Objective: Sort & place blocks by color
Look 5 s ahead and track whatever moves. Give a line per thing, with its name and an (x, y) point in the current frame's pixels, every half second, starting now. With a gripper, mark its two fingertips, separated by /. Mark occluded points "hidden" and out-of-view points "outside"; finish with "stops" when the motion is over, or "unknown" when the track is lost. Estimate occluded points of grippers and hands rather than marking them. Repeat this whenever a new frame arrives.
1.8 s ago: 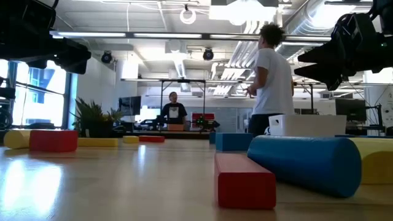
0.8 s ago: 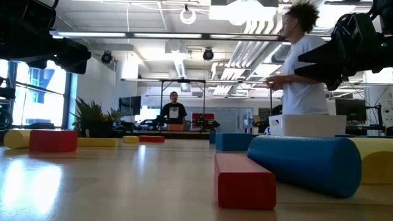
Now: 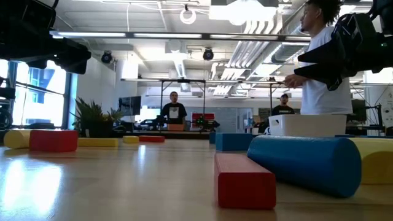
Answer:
robot's left gripper: (91, 61)/(72, 58) (91, 61)/(72, 58) (91, 61)/(72, 57) (91, 61)/(72, 57) (91, 61)/(72, 58) (93, 62)/(75, 59) (94, 63)/(76, 59) (97, 63)/(80, 59) (102, 67)/(91, 61) stops
robot's right gripper: (297, 61)/(294, 72) (297, 61)/(294, 72) (297, 61)/(294, 72) (297, 61)/(294, 72) (297, 61)/(294, 72) (297, 61)/(294, 72) (295, 56)/(293, 70) (296, 31)/(293, 48) outside/(298, 15) (291, 16)/(291, 32) (307, 61)/(314, 73)

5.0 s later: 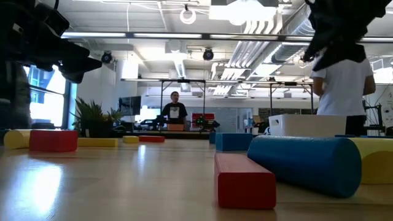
small blue block: (346, 141) (346, 141) (346, 141) (346, 141) hidden (292, 112) (285, 97) (286, 89) (297, 99) (297, 101) hidden
robot's left gripper: (103, 68)/(92, 61) (103, 68)/(92, 61) (103, 68)/(92, 61) (103, 68)/(92, 61) (102, 70)/(92, 61) (102, 70)/(93, 61) (102, 70)/(93, 61) (102, 70)/(93, 59) (103, 47)/(93, 36) (104, 74)/(97, 70) (113, 86)/(107, 86)
robot's right gripper: (307, 61)/(314, 73) (327, 101)/(335, 105) (341, 127)/(346, 126) (340, 147)/(345, 141) (344, 150)/(347, 147) (316, 134)/(319, 133) (268, 89)/(274, 87) (284, 97)/(291, 95) (294, 104)/(301, 102) (291, 105)/(299, 104) (291, 105)/(302, 102)

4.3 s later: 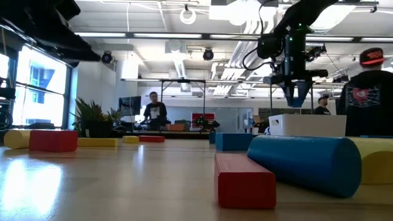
long yellow block: (96, 142) (96, 142) (96, 142) (96, 142) (96, 142) (96, 142) (95, 140) (82, 125) (26, 89) hidden hidden
robot's left gripper: (101, 64)/(93, 57) (108, 85)/(103, 83) (115, 86)/(109, 87) (107, 112)/(101, 116) (100, 132)/(94, 136) (99, 144)/(92, 148) (96, 145)/(93, 147) (88, 131)/(84, 131) (34, 104)/(25, 101) outside outside
robot's right gripper: (291, 105)/(298, 104) (291, 105)/(301, 102) (289, 105)/(301, 101) (283, 102)/(296, 101) (269, 84)/(281, 86) (262, 75)/(273, 79) (259, 64)/(270, 72) (254, 42)/(263, 54) (249, 29)/(258, 45) (252, 33)/(260, 49) (250, 36)/(259, 49)

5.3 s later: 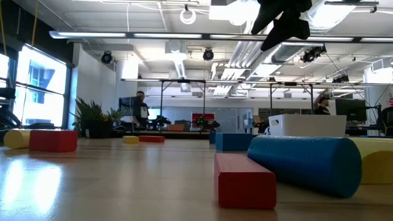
robot's left gripper: outside outside outside (45, 69)/(15, 52) (86, 72)/(69, 62) stops
robot's right gripper: (254, 36)/(262, 51) (285, 55)/(293, 65) (306, 62)/(318, 69) (332, 66)/(350, 66) (353, 65)/(358, 64) (381, 63)/(357, 66) outside/(355, 89) (391, 109)/(353, 107) outside/(364, 125) (386, 138)/(350, 133) (391, 138)/(354, 134)

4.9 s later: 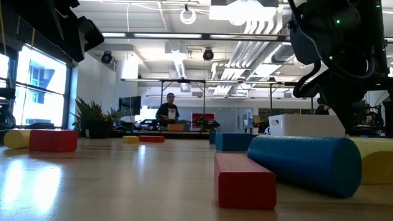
flat red block: hidden hidden hidden hidden (350, 139) (336, 107) (333, 65) hidden hidden hidden hidden
robot's left gripper: (85, 72)/(69, 63) (85, 72)/(69, 63) (85, 72)/(69, 63) (85, 72)/(69, 63) (85, 72)/(69, 63) (89, 73)/(73, 64) (94, 73)/(82, 65) (94, 74)/(86, 65) (100, 74)/(96, 65) (108, 73)/(106, 65) (128, 68)/(129, 62)
robot's right gripper: (391, 138)/(354, 134) outside/(366, 142) outside/(364, 149) (383, 154)/(370, 151) (359, 146)/(351, 143) (329, 111)/(324, 108) (323, 63)/(319, 64) outside outside outside outside

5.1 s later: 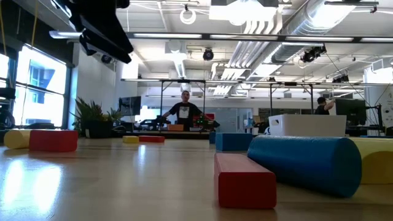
robot's left gripper: (132, 67)/(134, 61) (136, 74)/(138, 67) (141, 79)/(145, 73) (140, 85)/(141, 81) (131, 92)/(134, 89) stops
robot's right gripper: outside outside outside (335, 50)/(346, 61) (240, 63)/(248, 70) (217, 68)/(222, 72) (208, 63)/(214, 66) (207, 101)/(213, 102) (214, 129)/(220, 128) (218, 144)/(224, 141) (221, 142)/(225, 141)

